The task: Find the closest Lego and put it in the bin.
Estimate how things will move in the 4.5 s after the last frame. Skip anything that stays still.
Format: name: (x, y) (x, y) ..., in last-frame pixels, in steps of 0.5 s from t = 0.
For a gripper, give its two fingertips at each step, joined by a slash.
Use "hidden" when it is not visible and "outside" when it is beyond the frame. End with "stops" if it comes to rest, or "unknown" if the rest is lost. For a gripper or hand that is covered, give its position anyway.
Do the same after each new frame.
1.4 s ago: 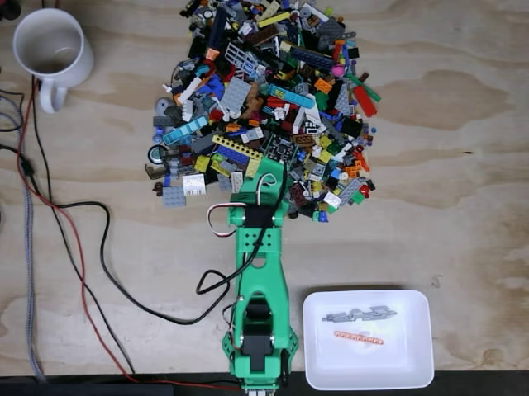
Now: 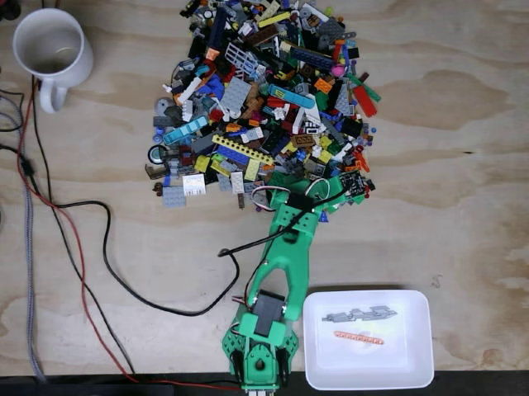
blue and green Lego piece: (322, 217) (329, 230) (331, 235) stops
gripper: (298, 220)/(293, 200) (300, 214)/(299, 208) (302, 207)/(299, 191) (310, 222)/(314, 207) (306, 230)/(309, 218) (299, 228)/(300, 223) (351, 249)/(351, 243) (368, 338)/(368, 333) (370, 278)/(368, 273) (276, 216)/(276, 216)

